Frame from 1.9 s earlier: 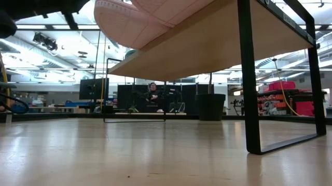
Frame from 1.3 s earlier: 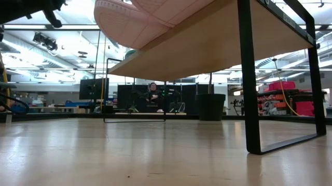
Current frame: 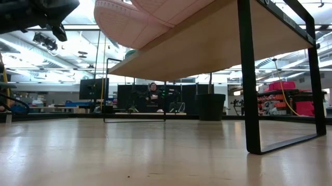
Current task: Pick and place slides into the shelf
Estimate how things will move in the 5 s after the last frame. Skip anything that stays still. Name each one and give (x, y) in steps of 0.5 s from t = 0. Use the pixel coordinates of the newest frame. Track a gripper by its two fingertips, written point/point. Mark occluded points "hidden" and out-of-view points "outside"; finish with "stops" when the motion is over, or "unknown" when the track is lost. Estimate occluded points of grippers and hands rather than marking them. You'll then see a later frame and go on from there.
robot's left gripper: (79, 2)/(79, 2) (78, 1)/(78, 1) (78, 8)/(78, 8) (83, 40)/(83, 40) (84, 42)/(83, 40) (84, 40)/(83, 37) (85, 40)/(83, 37) (85, 42)/(83, 40) stops
robot's right gripper: outside outside outside outside outside (315, 5)/(315, 5) (324, 10)/(324, 10) outside (270, 3)/(270, 3) (262, 28)/(262, 28) (261, 31)/(261, 31)

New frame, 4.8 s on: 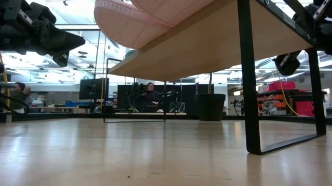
robot's right gripper: (261, 30)/(261, 30) (261, 37)/(261, 37) stops

